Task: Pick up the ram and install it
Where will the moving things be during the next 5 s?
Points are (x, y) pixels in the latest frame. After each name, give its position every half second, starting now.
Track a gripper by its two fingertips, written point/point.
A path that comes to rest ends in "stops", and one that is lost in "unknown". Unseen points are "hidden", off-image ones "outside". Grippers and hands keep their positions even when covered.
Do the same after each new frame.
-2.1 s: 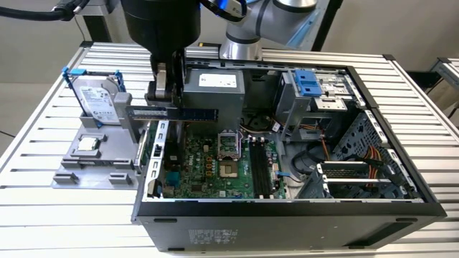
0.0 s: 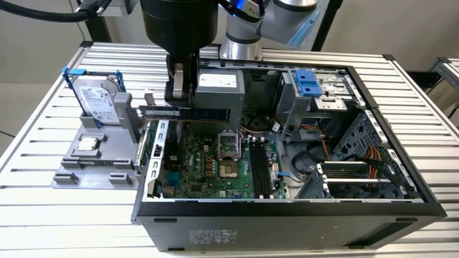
RAM stick: (185, 114) (188, 114) (190, 114) (193, 114) (196, 114) (199, 114) (201, 114) (204, 114) (206, 114) (209, 114) (211, 114)
gripper: (189, 112)/(189, 112) (192, 112)/(192, 112) (194, 112)/(194, 112) (197, 112)/(197, 112) (200, 112)/(200, 112) (203, 112)/(203, 112) (206, 112)/(206, 112) (208, 112)/(208, 112) (211, 112)/(211, 112) (213, 112)/(213, 112) (215, 112)/(215, 112)

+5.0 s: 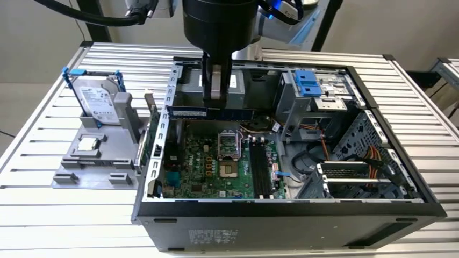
RAM stick: (211, 114) (213, 114) (216, 114) (217, 114) (219, 114) (221, 114) (223, 114) (224, 114) (226, 114) (228, 114) (231, 114)
gripper: (215, 112)/(215, 112) (218, 113)/(218, 113) (220, 113)/(220, 113) (222, 113)/(222, 113) (223, 113)/(223, 113) (225, 113)/(225, 113) (226, 113)/(226, 113) (228, 113)/(228, 113) (230, 113)/(230, 113) (232, 113)/(232, 113) (236, 113)/(236, 113)

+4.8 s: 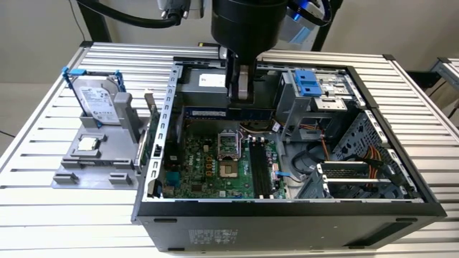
RAM stick: (230, 114) (233, 114) (237, 114) (240, 114) (244, 115) (247, 115) (251, 115) (255, 115) (259, 115) (264, 115) (270, 115)
gripper: (234, 113)/(234, 113) (238, 113)/(238, 113) (241, 113)/(241, 113) (245, 113)/(245, 113) (248, 113)/(248, 113) (251, 113)/(251, 113) (255, 113)/(255, 113) (259, 113)/(259, 113) (263, 113)/(263, 113) (268, 113)/(268, 113) (275, 113)/(275, 113)

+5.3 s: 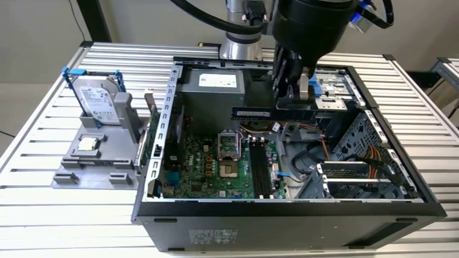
RAM stick: (274, 115) (279, 115) (283, 115) (287, 115) (290, 115) (293, 115) (295, 115) (295, 115) (294, 113) stops
gripper: (278, 113)/(278, 113) (282, 113)/(282, 113) (287, 113)/(287, 113) (291, 113)/(291, 113) (293, 113)/(293, 113) (295, 113)/(295, 113) (296, 113)/(296, 113) (296, 113)/(296, 113) (296, 113)/(296, 113) (296, 112)/(296, 112) (295, 109)/(295, 109)

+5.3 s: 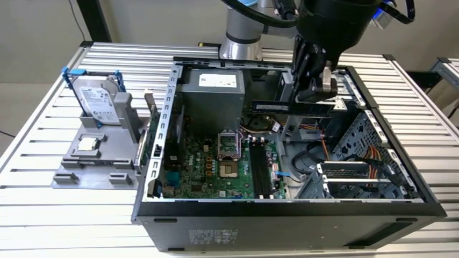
RAM stick: (293, 109) (291, 105) (289, 101) (288, 100) stops
gripper: (293, 106)/(293, 106) (291, 101)/(291, 101) (289, 98)/(289, 98) stops

